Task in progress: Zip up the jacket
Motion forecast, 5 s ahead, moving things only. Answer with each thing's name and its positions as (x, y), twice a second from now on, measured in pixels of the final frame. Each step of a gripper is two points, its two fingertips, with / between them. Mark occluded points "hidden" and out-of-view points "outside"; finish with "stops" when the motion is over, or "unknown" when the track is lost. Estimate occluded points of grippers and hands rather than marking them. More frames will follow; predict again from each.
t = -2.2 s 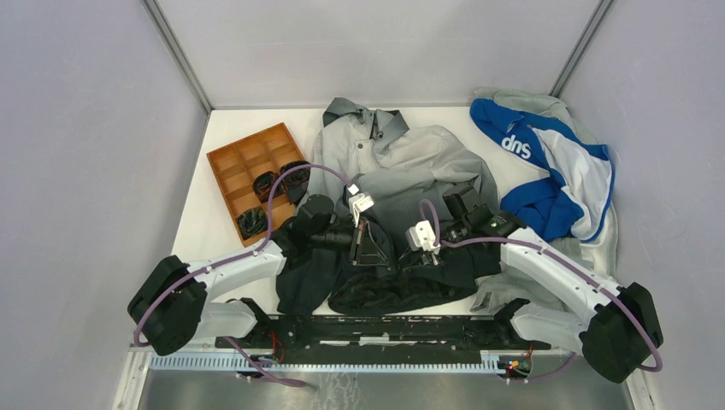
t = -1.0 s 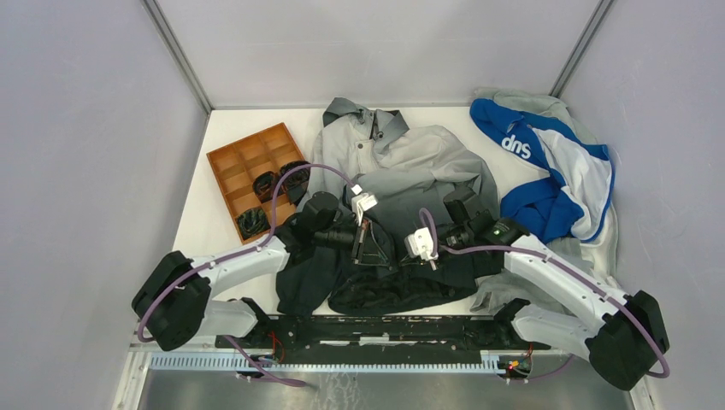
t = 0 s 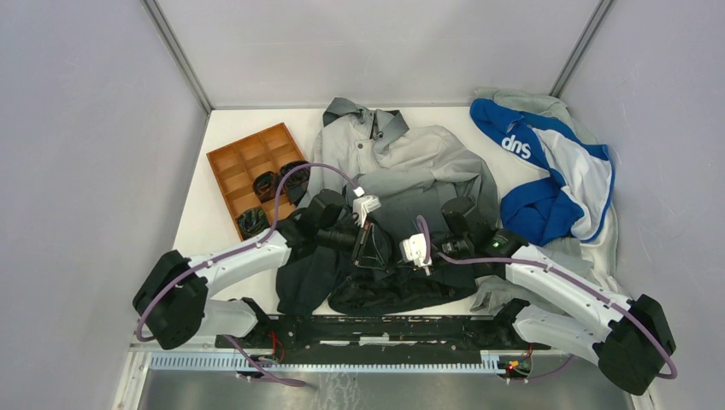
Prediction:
robot's left gripper: (383, 265)/(384, 266) (359, 240)/(370, 250) (389, 263)/(395, 286) (388, 266)/(394, 286) (386, 263)/(391, 277) (387, 266)/(387, 266) (384, 269)/(384, 269) (386, 276)/(386, 276) (386, 281)/(386, 281) stops
robot's right gripper: (398, 264)/(398, 264) (398, 265)/(398, 265) (398, 265)/(398, 265) (397, 265)/(397, 265) (397, 265)/(397, 265) (396, 261)/(396, 261) (392, 261)/(392, 261) (395, 270)/(395, 270) (396, 272)/(395, 271) (399, 280)/(399, 280) (396, 277)/(396, 277)

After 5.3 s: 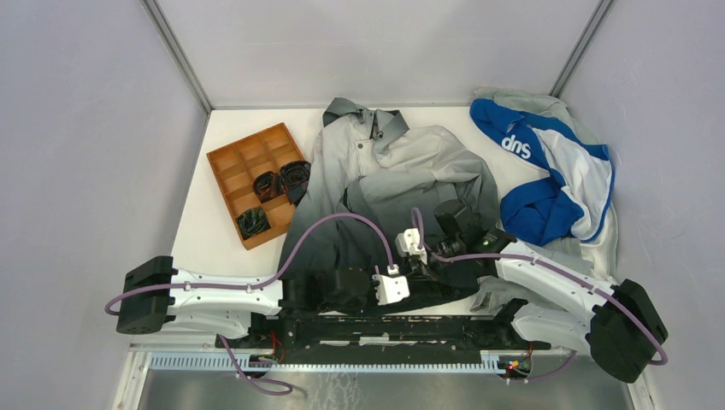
robot's left gripper: (386, 286)/(386, 286) (386, 287)/(386, 287) (386, 287)/(386, 287) (385, 286)/(386, 287) (379, 266)/(392, 292) (378, 264)/(394, 292) (377, 265)/(390, 286) (377, 266)/(390, 285) (372, 255)/(392, 285) (374, 263)/(389, 289) (377, 271)/(389, 293)

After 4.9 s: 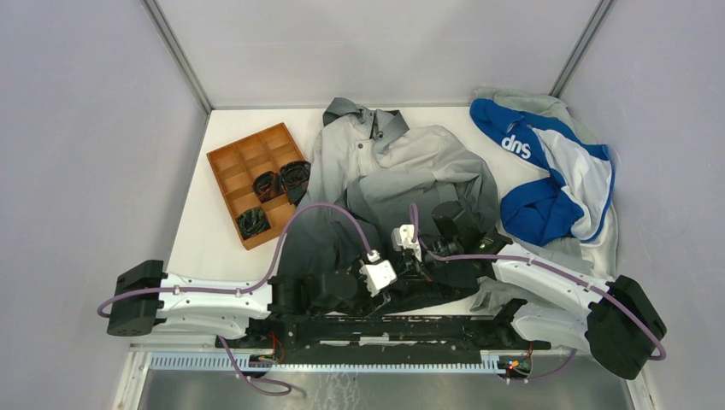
robot's left gripper: (377, 270)/(389, 294) (382, 279)/(384, 283) (383, 281)/(383, 281) (384, 281)/(384, 281) (386, 280)/(386, 280) (386, 281)/(386, 281) (386, 284)/(386, 284) (387, 289)/(387, 289) stops

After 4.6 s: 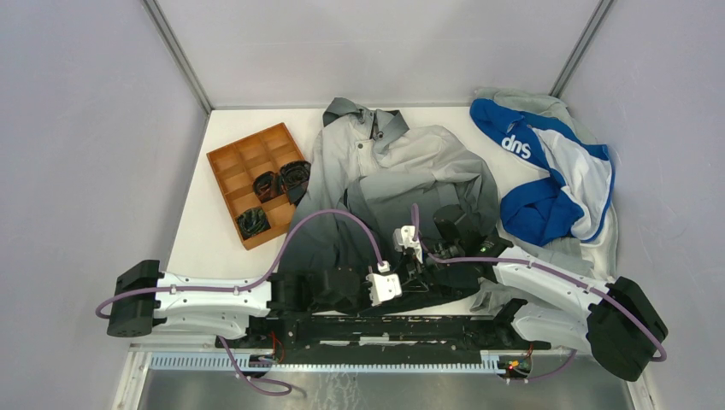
robot's left gripper: (386, 293)/(386, 293) (386, 293)/(386, 293) (386, 293)/(386, 293) (387, 293)/(387, 293) (387, 293)/(387, 293) (386, 284)/(392, 305) (360, 270)/(380, 286) (361, 279)/(382, 275) (377, 296)/(392, 293) (386, 287)/(386, 287) (382, 287)/(382, 287)
robot's right gripper: (394, 291)/(391, 277) (395, 291)/(391, 277) (392, 286)/(390, 276) (390, 284)/(389, 277) (390, 284)/(388, 275) (395, 278)/(394, 267) (398, 274)/(399, 261) (397, 271)/(400, 261) (398, 270)/(402, 260) (398, 276)/(402, 265) (394, 281)/(397, 271)

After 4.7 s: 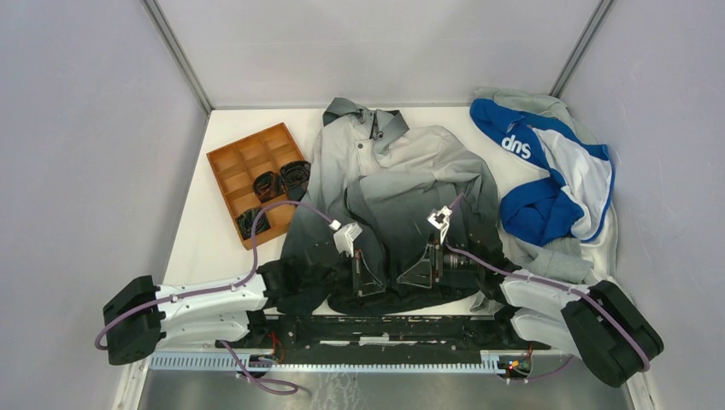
robot's left gripper: (384, 286)/(384, 286) (383, 286)/(383, 286) (384, 285)/(384, 285) (382, 282)/(382, 282) (367, 284)/(367, 284) (361, 293)/(362, 293) (342, 293)/(354, 290) (373, 268)/(387, 262) (373, 267)/(390, 263) (376, 271)/(389, 269) (373, 274)/(387, 273)
robot's right gripper: (397, 278)/(401, 268) (391, 283)/(393, 273) (390, 282)/(390, 273) (393, 276)/(392, 261) (397, 279)/(396, 261) (398, 280)/(397, 261) (398, 280)/(397, 260) (399, 280)/(398, 260) (400, 273)/(400, 253) stops

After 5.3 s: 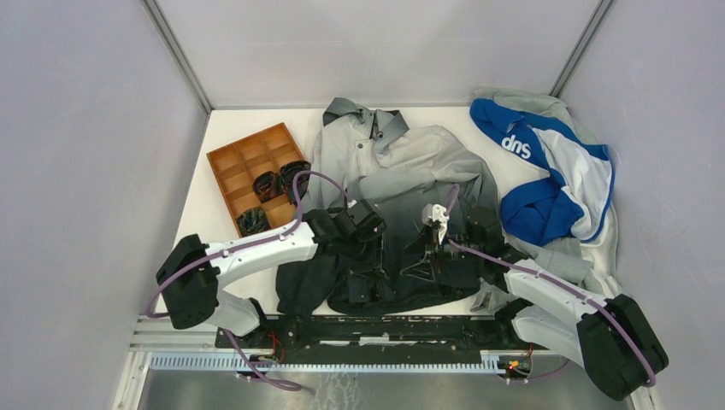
robot's left gripper: (376, 277)/(388, 276) (387, 281)/(388, 280) (402, 260)/(402, 260) (412, 236)/(412, 236) (415, 231)/(415, 231) (414, 233)/(414, 233) (414, 233)/(414, 233) (402, 232)/(413, 236) (386, 239)/(400, 249) (398, 243)/(406, 252) (402, 244)/(406, 248)
robot's right gripper: (400, 271)/(402, 252) (402, 268)/(405, 249) (407, 256)/(410, 241) (414, 245)/(422, 231) (413, 244)/(419, 235) (414, 240)/(415, 237) stops

